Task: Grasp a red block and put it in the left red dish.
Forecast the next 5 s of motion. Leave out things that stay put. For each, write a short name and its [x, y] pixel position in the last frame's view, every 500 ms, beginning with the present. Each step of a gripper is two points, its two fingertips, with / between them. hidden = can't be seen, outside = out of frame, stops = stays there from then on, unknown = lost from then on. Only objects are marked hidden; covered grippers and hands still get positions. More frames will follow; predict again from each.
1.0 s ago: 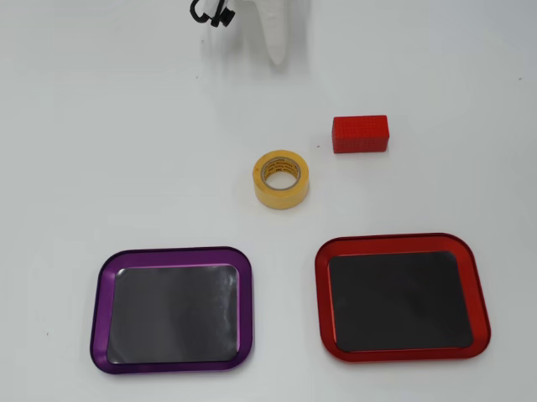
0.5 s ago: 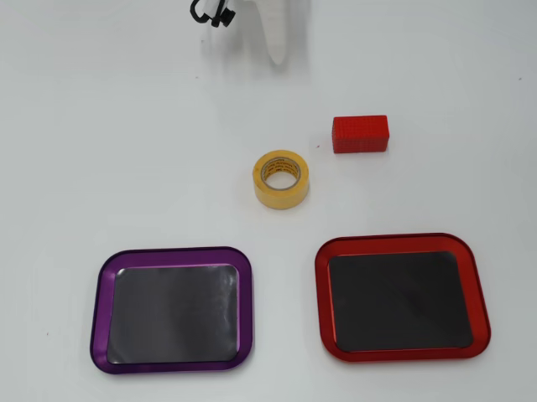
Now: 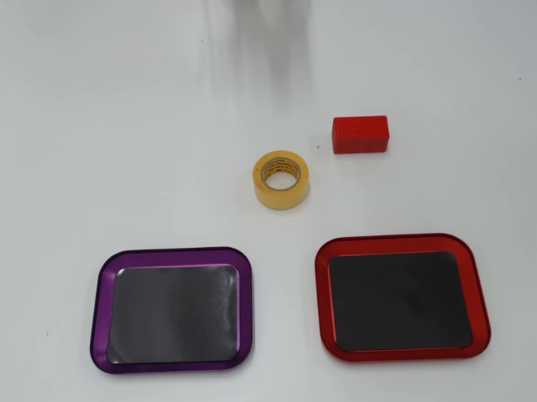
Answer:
red block: [360, 134] [360, 134] [360, 134] [360, 134] [368, 130] [410, 111] [451, 91] [452, 131] [426, 209] [416, 265] [430, 286]
gripper: [270, 27]/[270, 27] [349, 30]/[354, 39] [378, 62]/[389, 80] [387, 93]/[400, 115] [356, 123]/[367, 148] [358, 118]/[361, 124] [465, 50]/[474, 47] [428, 223]/[436, 223] [427, 259]/[434, 261] [420, 256]/[428, 258] [435, 243]/[444, 246]

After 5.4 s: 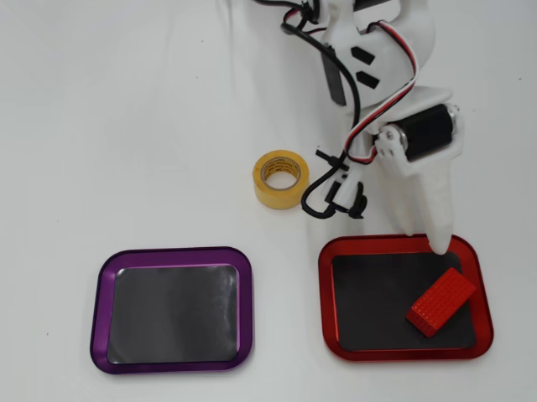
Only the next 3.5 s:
gripper: [420, 231]/[439, 239] [440, 175]/[467, 186] [398, 19]/[422, 27] [310, 33]/[315, 40] [274, 56]/[274, 62] [273, 63]/[272, 72] [272, 61]/[272, 61] [272, 61]/[272, 61]

